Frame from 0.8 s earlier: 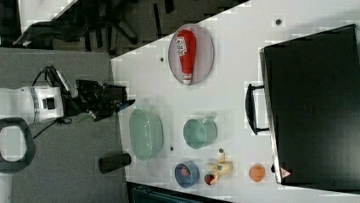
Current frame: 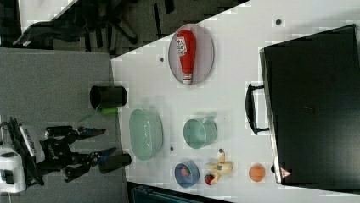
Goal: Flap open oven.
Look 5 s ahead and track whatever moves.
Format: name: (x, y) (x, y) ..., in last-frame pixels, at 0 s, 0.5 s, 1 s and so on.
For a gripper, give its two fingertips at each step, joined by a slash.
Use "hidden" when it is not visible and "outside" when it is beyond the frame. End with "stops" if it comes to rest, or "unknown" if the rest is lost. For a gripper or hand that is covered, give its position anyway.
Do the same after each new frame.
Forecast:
oven door with black handle: (265, 108) (265, 108) (265, 108) (265, 108) (265, 108) (265, 108) (264, 108) (262, 108) (258, 107) (255, 106) (254, 106)
robot gripper: (116, 149)/(106, 131) (142, 145)/(134, 133) (168, 141)/(162, 135) (208, 128)/(204, 125) (247, 115)/(244, 113) (255, 112)/(253, 112) (261, 110)/(258, 111) (258, 112)/(255, 113) (252, 113)/(249, 114) (247, 114)/(244, 115) (237, 112)/(234, 112)

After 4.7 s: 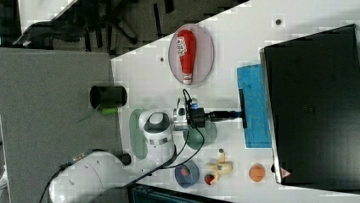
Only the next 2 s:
robot gripper: (244, 114)/(241, 115) (231, 109)/(228, 110) (217, 104)/(214, 104) (181, 106)/(176, 105) (137, 110)/(130, 108)

